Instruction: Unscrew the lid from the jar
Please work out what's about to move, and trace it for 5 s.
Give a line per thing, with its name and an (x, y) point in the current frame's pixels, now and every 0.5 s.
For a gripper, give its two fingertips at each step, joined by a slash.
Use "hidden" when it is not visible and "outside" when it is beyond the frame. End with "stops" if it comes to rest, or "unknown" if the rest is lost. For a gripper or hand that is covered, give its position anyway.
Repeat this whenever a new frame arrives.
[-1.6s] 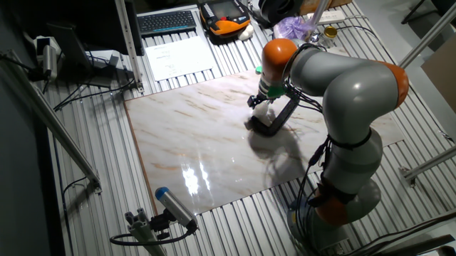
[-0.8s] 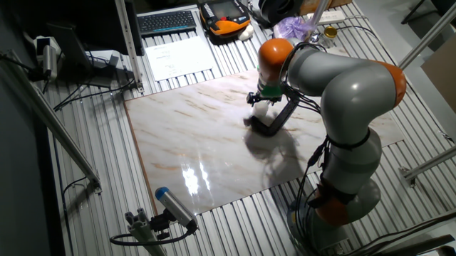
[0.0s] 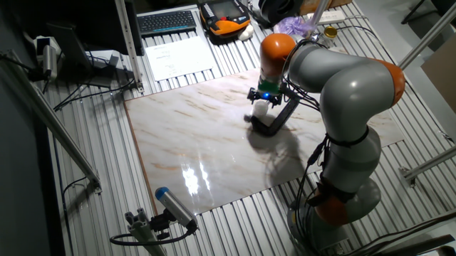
gripper: (252, 102)/(271, 106) (253, 101)/(270, 107) (255, 102)/(268, 109) (256, 101)/(267, 109) (257, 100)/(266, 110) (257, 98)/(266, 112) (258, 97)/(265, 113) stops

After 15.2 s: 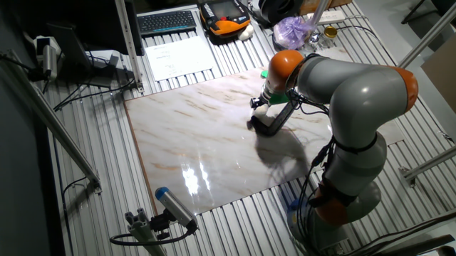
white jar lid: (261, 110) (261, 110) (261, 109) (261, 109) (260, 107) (259, 106) (256, 105) (252, 105) (248, 108) (247, 110) (244, 114)
gripper: (254, 107)/(266, 105) (254, 107)/(266, 105) (254, 108)/(266, 104) (254, 107)/(266, 103) (253, 105)/(265, 101) (251, 104)/(263, 100) (248, 104)/(260, 100) (243, 105)/(255, 102) (240, 109)/(253, 106) (238, 111)/(251, 109) (237, 114)/(249, 112)

